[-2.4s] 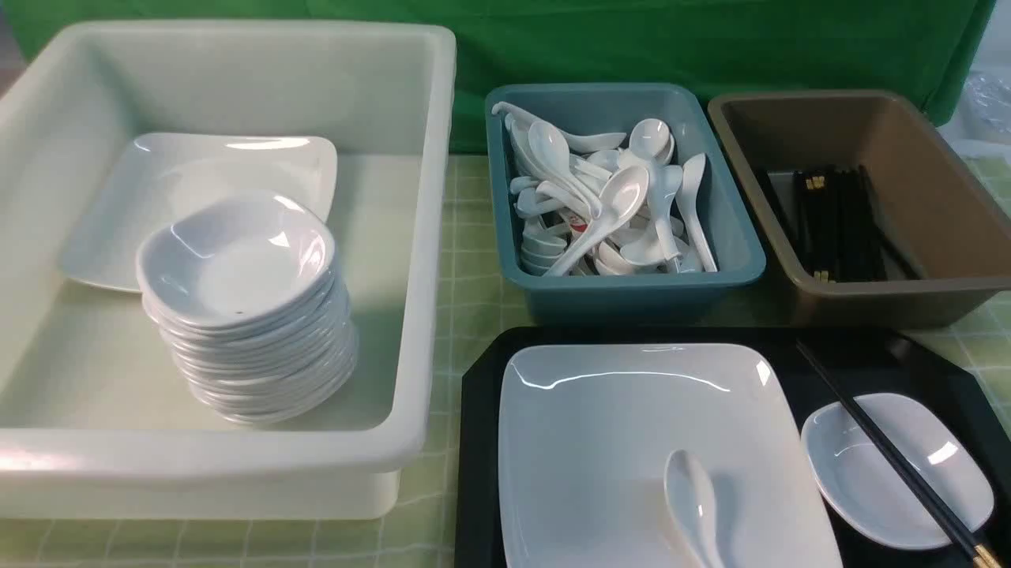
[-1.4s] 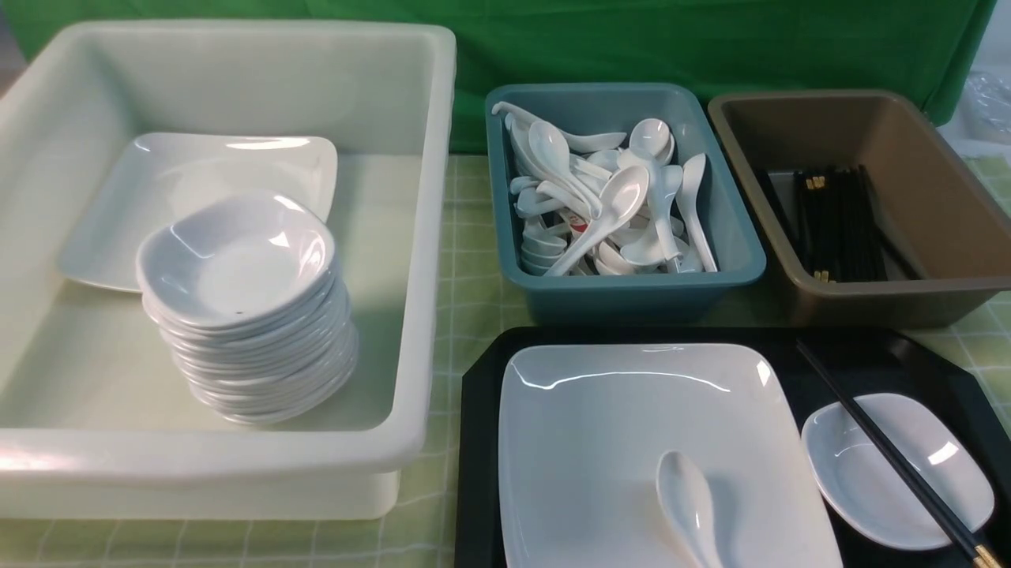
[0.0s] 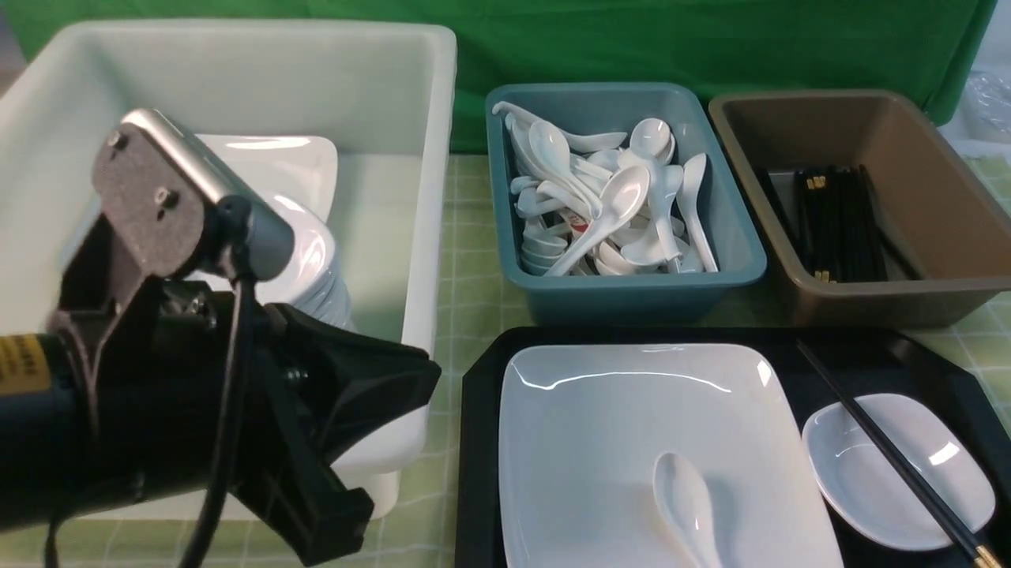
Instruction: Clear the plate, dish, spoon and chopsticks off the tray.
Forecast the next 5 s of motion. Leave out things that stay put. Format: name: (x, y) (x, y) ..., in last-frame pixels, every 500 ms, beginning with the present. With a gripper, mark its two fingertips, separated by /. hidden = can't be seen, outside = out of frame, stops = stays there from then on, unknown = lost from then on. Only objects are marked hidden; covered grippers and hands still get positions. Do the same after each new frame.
black chopsticks with gold ends: (900, 458) (900, 458) (900, 458) (901, 458) (901, 458) (902, 459) (906, 459) (865, 203) (847, 170) (838, 209) (831, 240)
small white dish: (897, 470) (897, 470) (897, 470) (898, 471) (902, 473) (906, 475) (907, 475) (907, 475) (907, 475) (907, 475) (879, 453)
robot's left gripper: (417, 371)/(420, 374) (406, 362)/(409, 365) (402, 352)/(404, 355) (375, 348)/(378, 351) (376, 351)/(378, 355) (376, 356)/(379, 359) (376, 356)/(379, 360) (368, 253)/(372, 256) (348, 180)/(352, 183) (364, 258)/(367, 262) (368, 276)/(371, 280)
robot's right gripper: outside outside (798, 411)/(868, 381) (879, 403)/(951, 374) (900, 385)/(966, 375) (872, 452)/(924, 438) (892, 468)/(905, 463) (824, 225)/(838, 221) (823, 134)/(855, 135) (869, 223)/(921, 206) (834, 511)/(865, 460)

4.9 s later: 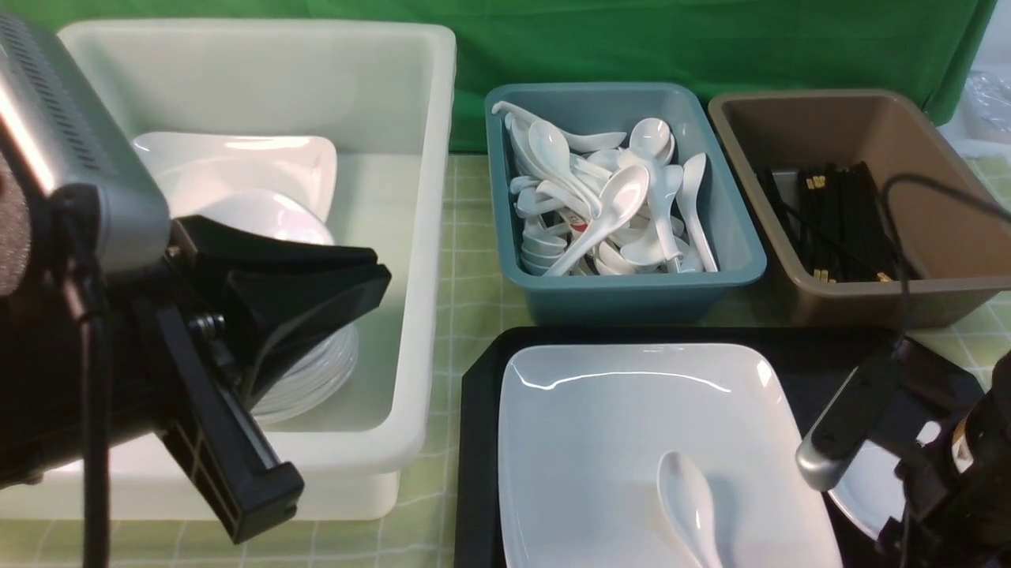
small white dish: (907, 475) (766, 364) (626, 254) (485, 175) (344, 219) (231, 254) stops
white soup spoon: (692, 518) (692, 518) (692, 518) (692, 518) (692, 518) (692, 518) hidden hidden (692, 518) hidden (798, 284)
robot's left gripper: (367, 272)/(370, 276) (368, 282)/(370, 286) (342, 275)/(345, 279) outside outside outside (448, 484)/(451, 486) outside outside outside (728, 332)/(740, 339)
robot's right gripper: (852, 514)/(886, 462) (824, 505)/(842, 473) (846, 426)/(851, 419) (314, 153)/(319, 139) (149, 247)/(153, 221) (359, 206)/(392, 136) (907, 296)/(915, 288) outside outside stops

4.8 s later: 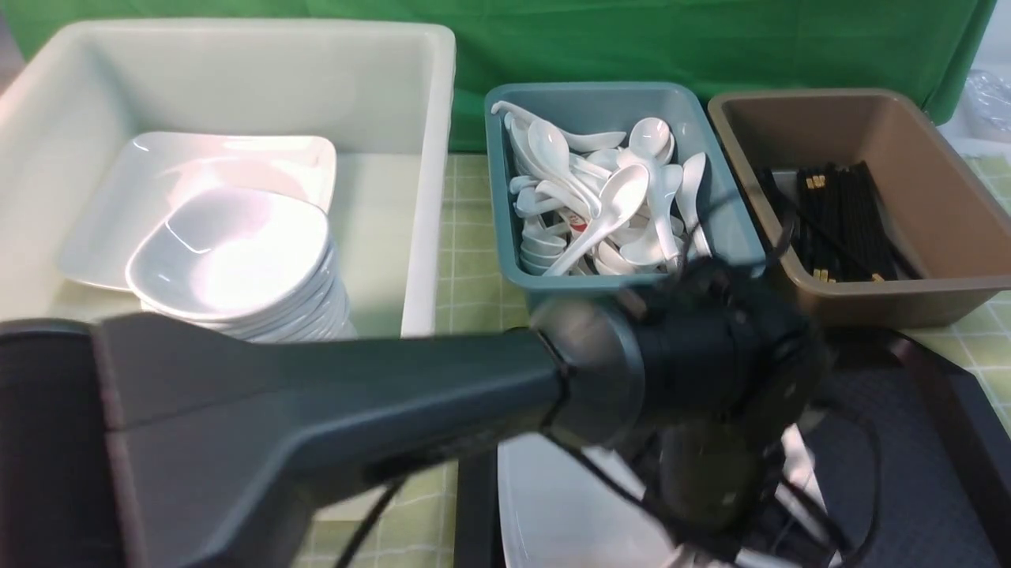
white soup spoon: (742, 559) (648, 188) (548, 125) stops
white square plate: (660, 470) (660, 470) (660, 470) (660, 470) (660, 470) (660, 470) (660, 470) (664, 465) (658, 473) (676, 491) (774, 366)
robot's left gripper: (692, 555)/(703, 563) (647, 94)/(661, 100) (582, 103)/(630, 133) (562, 449)/(562, 450) outside (536, 564)/outside outside (542, 563)/outside outside outside (686, 449)/(686, 458)

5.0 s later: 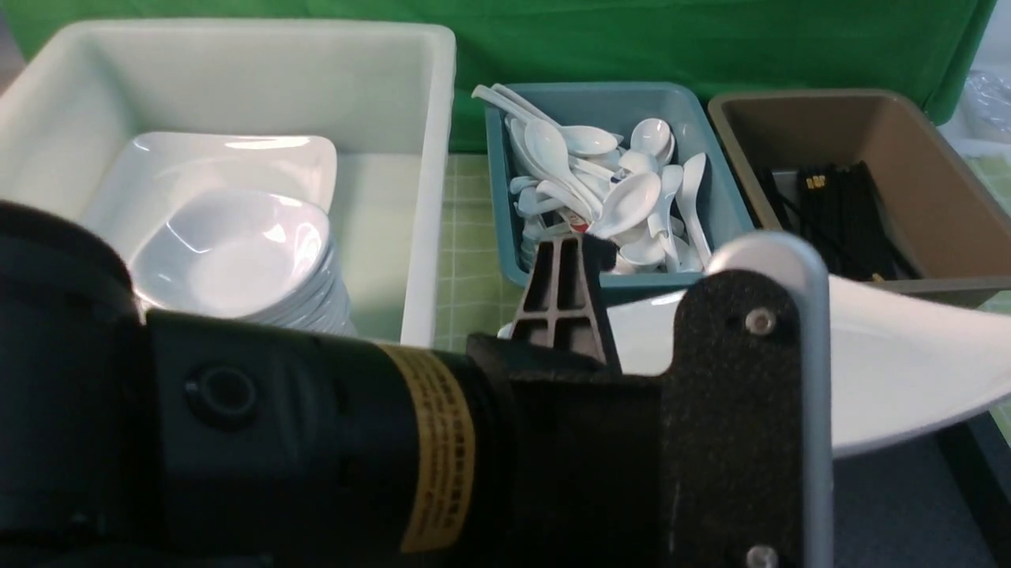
white square plate: (774, 366) (553, 16) (174, 76) (174, 148) (177, 183) (186, 178) (202, 205) stops
robot's left gripper: (686, 449)/(686, 458) (519, 78)/(521, 86) (226, 71)/(228, 75) (214, 154)/(217, 158) (212, 185)/(214, 189) (215, 160)/(230, 184) (210, 133)/(241, 175) (203, 72)/(228, 94) (142, 144)/(143, 145) (66, 315)/(67, 315) (126, 398)/(126, 398)

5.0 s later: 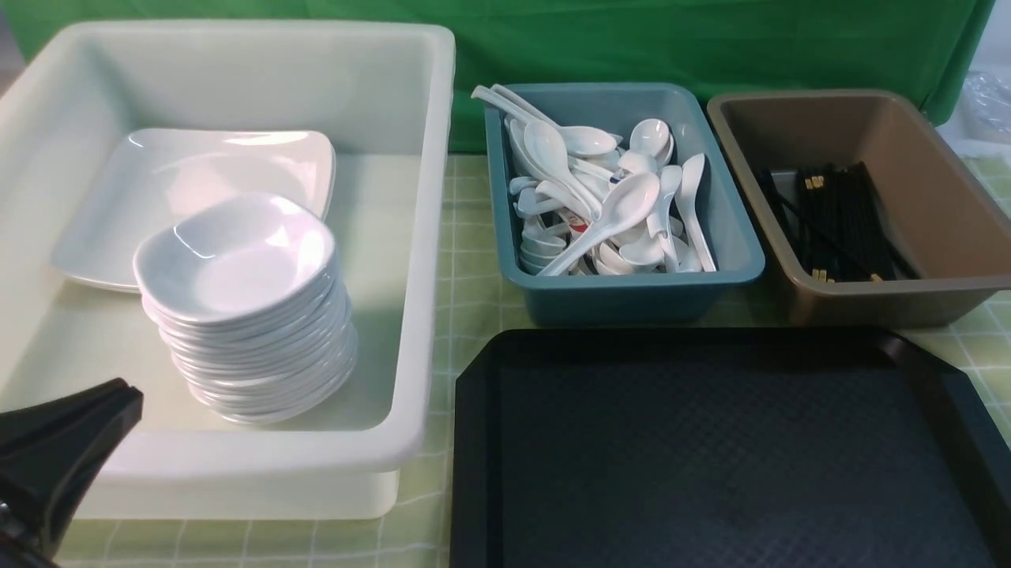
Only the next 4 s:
robot's left gripper: (126, 399)/(127, 400) (130, 405)/(130, 405) (126, 405)/(127, 406) (125, 405)/(126, 406) outside outside stops

